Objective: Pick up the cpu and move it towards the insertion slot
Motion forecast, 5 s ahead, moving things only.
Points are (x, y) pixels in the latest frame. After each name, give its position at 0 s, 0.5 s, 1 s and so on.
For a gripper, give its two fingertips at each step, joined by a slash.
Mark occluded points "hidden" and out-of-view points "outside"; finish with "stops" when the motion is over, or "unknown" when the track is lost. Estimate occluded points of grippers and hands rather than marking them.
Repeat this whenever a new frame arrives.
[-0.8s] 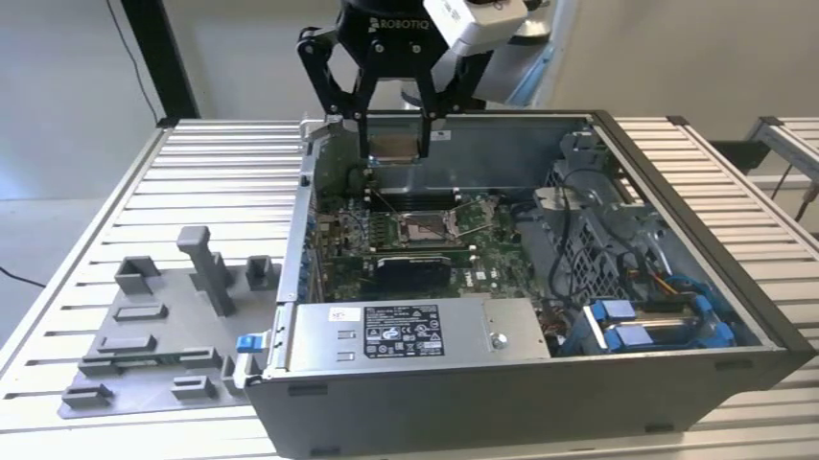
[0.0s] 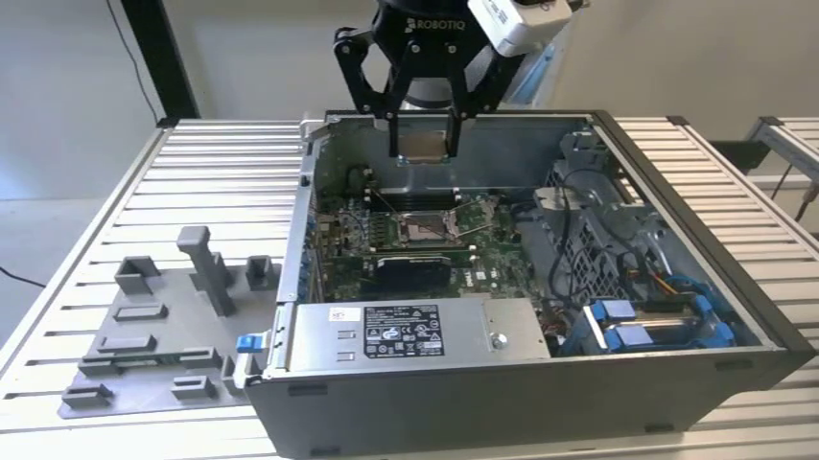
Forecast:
square CPU chip: (422, 147) (423, 143) (424, 139) (425, 135) (426, 132) (426, 124) (429, 118) (432, 112) (437, 108) (441, 104) (444, 102)
gripper: (427, 161)/(427, 161) (434, 161)/(434, 161) (433, 157)/(433, 157) (431, 152)/(431, 152) (429, 143)/(429, 143) (429, 136)/(429, 136) (432, 129)/(432, 129) (434, 122)/(434, 122) (441, 117)/(441, 117) (445, 112)/(445, 112) (446, 111)/(446, 111)

